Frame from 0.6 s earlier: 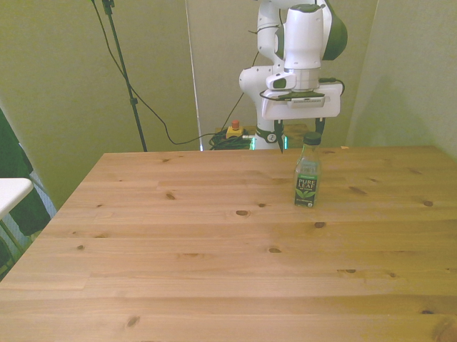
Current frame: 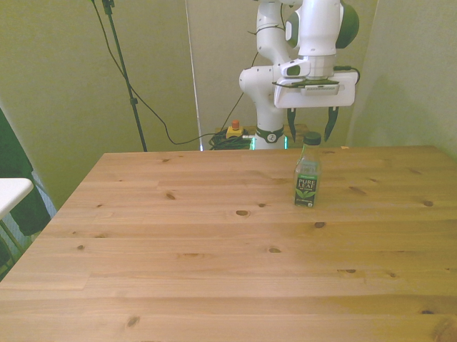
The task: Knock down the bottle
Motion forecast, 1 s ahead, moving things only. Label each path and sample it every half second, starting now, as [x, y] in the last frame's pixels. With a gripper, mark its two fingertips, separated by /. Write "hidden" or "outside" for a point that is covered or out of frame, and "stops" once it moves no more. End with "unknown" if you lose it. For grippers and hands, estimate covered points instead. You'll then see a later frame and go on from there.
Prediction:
robot gripper: [294, 142]/[326, 142] [303, 130]/[322, 130] [309, 138]/[315, 138]

